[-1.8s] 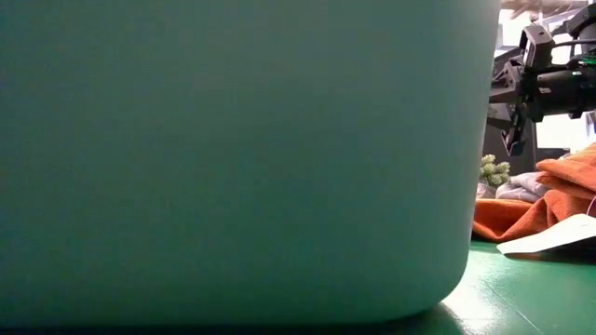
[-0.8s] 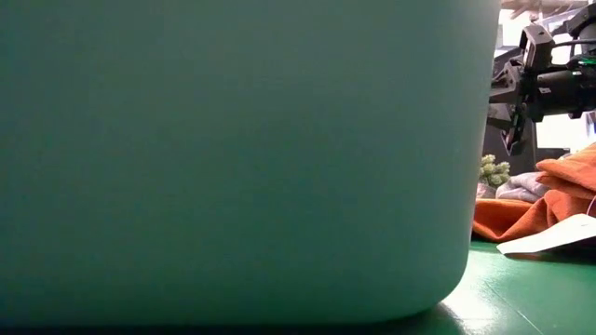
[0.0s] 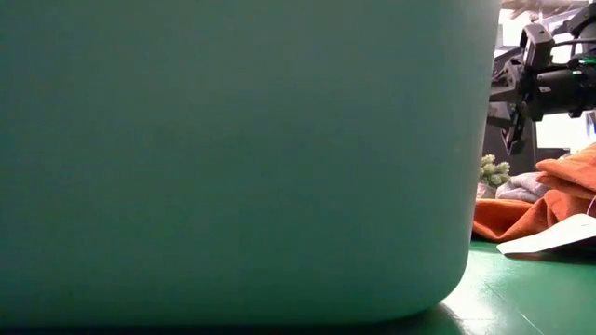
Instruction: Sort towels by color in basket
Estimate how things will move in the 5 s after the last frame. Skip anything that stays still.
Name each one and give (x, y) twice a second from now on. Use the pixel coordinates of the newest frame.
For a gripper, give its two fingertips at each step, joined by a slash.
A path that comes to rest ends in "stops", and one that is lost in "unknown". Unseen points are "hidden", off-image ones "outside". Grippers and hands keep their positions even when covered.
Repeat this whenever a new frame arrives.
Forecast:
black robot gripper: (461, 98)/(463, 113) (462, 93)/(463, 107) (462, 89)/(462, 103) (454, 73)/(454, 89) outside outside outside outside outside outside outside

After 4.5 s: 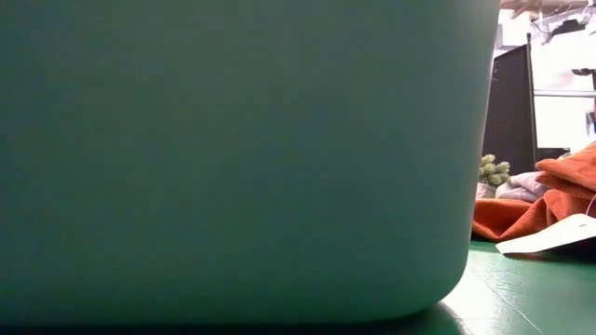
orange towel with white tag: (579, 194) (579, 194) (579, 194) (579, 194) (579, 194) (578, 194) (567, 179) (554, 177) (548, 185) (545, 190) (545, 191)
gray towel: (529, 189) (529, 189) (529, 189) (529, 189) (529, 189) (528, 188) (541, 98) (535, 44) hidden hidden hidden

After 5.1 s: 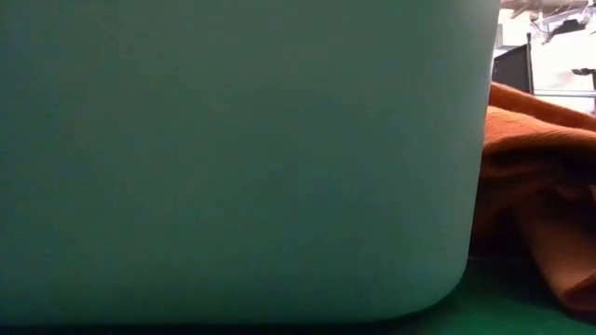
orange towel with white tag: (545, 191) (545, 191) (535, 192) (526, 194) stops

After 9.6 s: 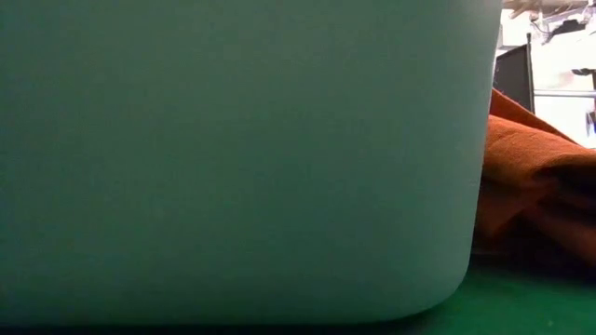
orange towel with white tag: (526, 194) (526, 195) (526, 196) (525, 184) (523, 163) hidden hidden hidden hidden hidden hidden
black robot gripper: outside outside outside (470, 116)/(482, 118) (461, 70)/(470, 73) outside outside outside outside outside outside

